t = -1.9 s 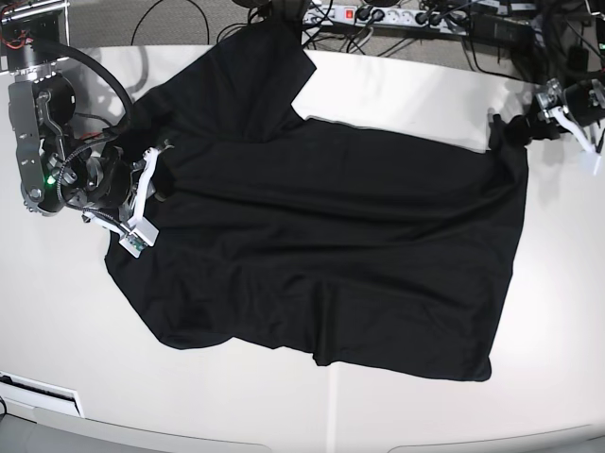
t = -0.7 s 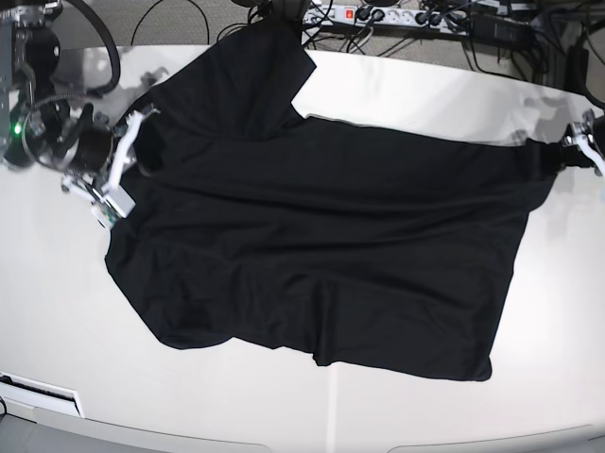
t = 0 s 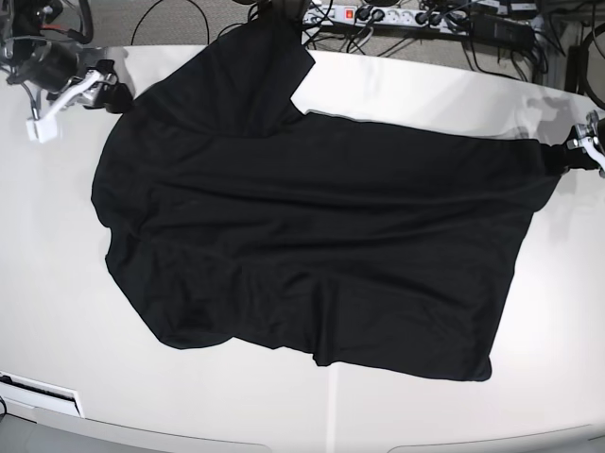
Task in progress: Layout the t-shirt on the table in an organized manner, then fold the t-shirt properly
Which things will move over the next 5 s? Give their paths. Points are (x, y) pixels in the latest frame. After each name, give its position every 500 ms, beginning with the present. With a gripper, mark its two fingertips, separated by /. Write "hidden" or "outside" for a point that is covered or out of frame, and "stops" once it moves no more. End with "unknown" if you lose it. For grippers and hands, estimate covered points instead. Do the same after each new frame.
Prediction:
black t-shirt: (311, 218) (311, 218) (310, 217) (310, 196) (310, 176) (307, 182) (304, 188) (302, 194) (302, 197) stops
robot's left gripper: (555, 166)/(554, 166) (554, 167)/(554, 167) (553, 168)/(552, 168) (571, 144)/(571, 144) (569, 89)/(568, 88) (573, 62)/(572, 62) (574, 118)/(573, 117) (570, 136)/(569, 136) (572, 165)/(569, 163) (568, 163)/(550, 155) (558, 159)/(541, 152)
robot's right gripper: (134, 109)/(112, 110) (160, 112)/(144, 108) (164, 99)/(163, 99) (135, 80)/(133, 80) (130, 43)/(129, 44) (123, 50)/(121, 50) (122, 95)/(121, 96) (112, 145)/(111, 145) (111, 162)/(108, 163) (123, 127)/(102, 134) (153, 81)/(136, 82)

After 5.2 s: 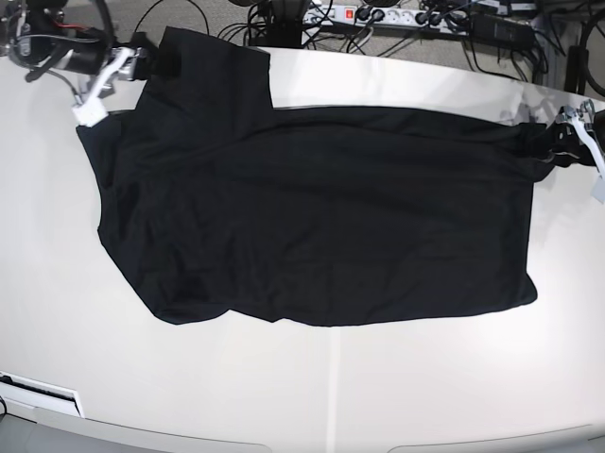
black t-shirt: (302, 200) (302, 203) (306, 209) (308, 212) (308, 212) (308, 212) (308, 216) (308, 216) (305, 202) (299, 179) (297, 165)
robot's left gripper: (558, 159)/(541, 152) (558, 154)/(540, 146) (557, 155)/(539, 148) (557, 155)/(540, 148) (561, 159)/(561, 159) (532, 176)/(532, 176) (507, 155)/(506, 154) (509, 165)/(509, 165) (494, 151)/(494, 151) (492, 109)/(492, 109) (497, 89)/(497, 89)
robot's right gripper: (184, 67)/(167, 70) (197, 90)/(195, 91) (178, 220)/(176, 220) (181, 256)/(169, 259) (176, 231)/(175, 231) (167, 158)/(166, 159) (166, 162)/(165, 162) (165, 163)/(164, 164) (157, 160)/(156, 161) (134, 113)/(133, 113) (132, 92)/(131, 93)

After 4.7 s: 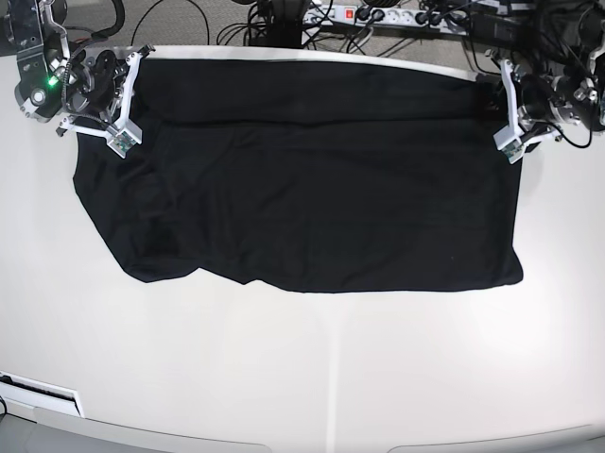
robot's left gripper: (496, 101)/(496, 101) (501, 90)/(501, 89) (527, 154)/(527, 154) (597, 242)/(580, 245) (550, 237)/(536, 246) (507, 254)/(492, 262) (514, 266)/(513, 266) (528, 273)/(527, 273) (523, 267)/(523, 267) stops
robot's right gripper: (137, 93)/(136, 94) (134, 86)/(133, 87) (128, 152)/(127, 152) (146, 162)/(131, 172) (153, 163)/(138, 172) (151, 162)/(137, 171) (152, 183)/(137, 192) (140, 207)/(124, 215) (117, 248)/(91, 250) (135, 251)/(113, 248) (139, 255)/(135, 254)

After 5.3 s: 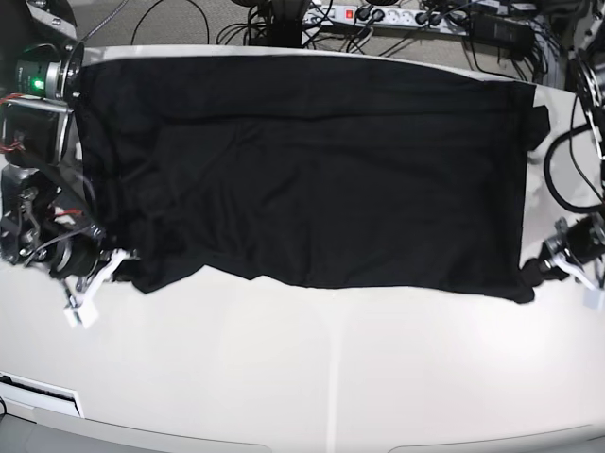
black t-shirt: (300, 170) (304, 182) (298, 158) (292, 146) (289, 137) (288, 132) stops
robot's left gripper: (531, 279)/(530, 280) (529, 267)/(529, 268) (562, 229)/(562, 229) (542, 189)/(542, 189) (561, 188)/(561, 188) (563, 182)/(562, 182) (561, 165)/(550, 167) (587, 181)/(574, 184) (563, 177)/(549, 179) stops
robot's right gripper: (141, 277)/(139, 278) (119, 262)/(117, 263) (99, 222)/(97, 224) (96, 195)/(94, 197) (83, 189)/(81, 190) (84, 177)/(82, 179) (85, 175)/(75, 183) (96, 256)/(74, 266) (162, 230)/(143, 231) (196, 200)/(177, 208) (201, 218)/(199, 218)

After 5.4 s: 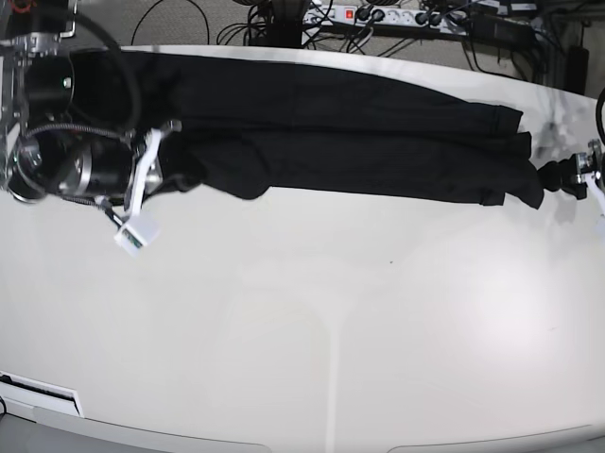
black t-shirt: (286, 127) (287, 126) (287, 126) (287, 126) (287, 126) (287, 128) (285, 129) (291, 134) (320, 142) (330, 148) (300, 146)
robot's left gripper: (558, 179)/(545, 181) (558, 179)/(545, 182) (559, 182)/(546, 185) (557, 187)/(545, 191) (588, 210)/(578, 217) (550, 158)/(540, 165) (507, 152)/(495, 156) (501, 159)/(500, 160) (525, 167)/(523, 167) (539, 187)/(538, 187) (423, 177)/(421, 175)
robot's right gripper: (206, 179)/(204, 181) (200, 95)/(198, 97) (171, 110)/(168, 114) (178, 132)/(155, 154) (208, 109)/(207, 110) (192, 113)/(191, 113) (190, 120)/(189, 121) (190, 131)/(189, 132) (190, 134)/(189, 135) (199, 174)/(198, 175) (196, 181)/(195, 182)

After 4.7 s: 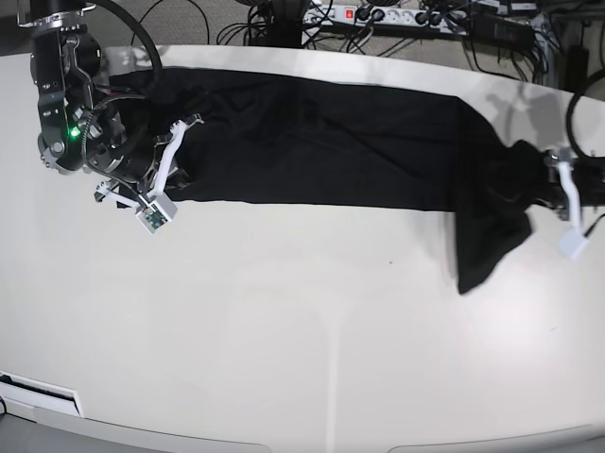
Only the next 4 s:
black t-shirt: (326, 149) (283, 143) (275, 143) (273, 142) (273, 142) (273, 142) (242, 152) (207, 167) (225, 170)
robot's left gripper: (502, 189)/(501, 188) (396, 182)/(394, 180) (359, 169)/(346, 149) (369, 175)/(369, 174) (459, 208)/(443, 197) (465, 202)/(449, 192) (465, 202)/(449, 191) (470, 198)/(453, 187) (470, 200)/(453, 188)
robot's right gripper: (198, 181)/(197, 182) (196, 178)/(195, 179) (196, 188)/(190, 192) (127, 228)/(108, 235) (127, 149)/(105, 151) (169, 135)/(153, 134) (156, 156)/(153, 156) (103, 183)/(99, 185) (241, 170)/(236, 174)

